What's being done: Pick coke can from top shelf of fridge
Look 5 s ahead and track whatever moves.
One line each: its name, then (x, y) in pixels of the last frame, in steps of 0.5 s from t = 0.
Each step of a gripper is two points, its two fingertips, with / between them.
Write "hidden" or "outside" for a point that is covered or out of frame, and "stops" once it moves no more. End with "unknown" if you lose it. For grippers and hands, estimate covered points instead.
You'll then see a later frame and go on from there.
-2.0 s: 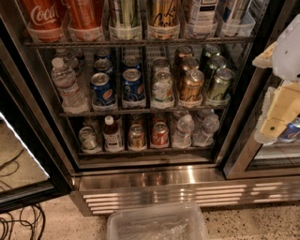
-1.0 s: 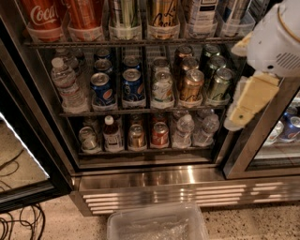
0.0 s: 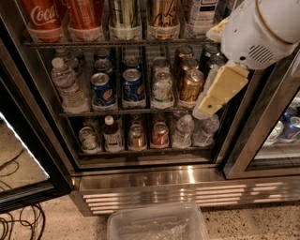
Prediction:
robot gripper: (199, 115)/(207, 35) (156, 105)/(172, 20) (115, 89)/(147, 2) (105, 85)/(139, 1) (74, 71)/(117, 0) (30, 48)/(90, 0) (1, 27)/(73, 0) (0, 49)/(33, 0) (0, 77)/(5, 0) (0, 96)/(0, 7) (0, 96)/(0, 7)

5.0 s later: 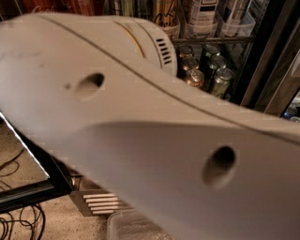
robot gripper: (0, 96)/(0, 7) (0, 96)/(0, 7) (0, 96)/(0, 7) (0, 96)/(0, 7) (0, 96)/(0, 7) (0, 96)/(0, 7) (0, 96)/(0, 7) (0, 96)/(0, 7) (0, 96)/(0, 7) (0, 96)/(0, 7) (0, 93)/(49, 37)

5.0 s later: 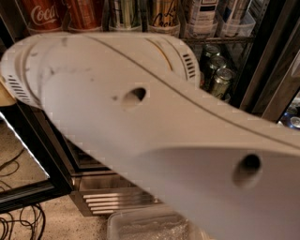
robot gripper: (0, 93)/(49, 37) (0, 89)/(66, 39) (0, 90)/(68, 43) (11, 91)/(104, 53) (20, 88)/(119, 52) (27, 80)/(122, 43) (31, 67)/(123, 33) (24, 55)/(115, 20) (14, 44)/(104, 7) (3, 29)/(88, 2) (0, 24)/(83, 0)

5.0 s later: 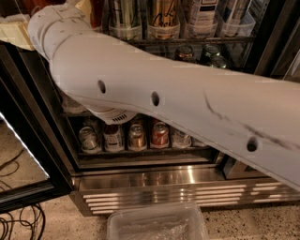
robot gripper: (0, 24)/(83, 0) (0, 28)/(64, 0) (0, 31)/(48, 0) (0, 33)/(34, 0) (0, 35)/(20, 0) (0, 41)/(23, 6) (0, 45)/(29, 14) (0, 41)/(35, 13) (2, 34)/(39, 10) (5, 26)/(42, 5) (7, 18)/(45, 0)

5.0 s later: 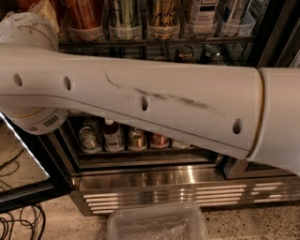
red Coca-Cola can: (40, 15) (41, 15) (41, 15) (43, 15) (44, 14) (44, 14) (43, 14) (41, 13) (39, 9) (37, 7) (35, 6)
robot gripper: (7, 18)/(45, 0) (11, 17)/(49, 0) (14, 17)/(52, 0) (18, 14)/(57, 0) (20, 11)/(59, 0) (20, 10)/(59, 0) (20, 9)/(57, 0) (17, 6)/(56, 0) (11, 0)/(54, 0) (7, 0)/(54, 0) (1, 0)/(52, 0)

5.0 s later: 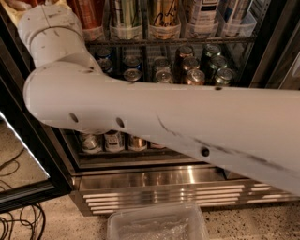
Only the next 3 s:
red Coca-Cola can: (35, 6) (30, 3) (32, 13) (28, 21) (11, 23) (7, 42) (20, 63)
robot gripper: (1, 0)/(52, 0) (0, 0)/(48, 0) (3, 12)/(49, 0) (5, 26)/(44, 1) (0, 32)/(25, 3) (0, 54)/(18, 26) (0, 81)/(37, 50)

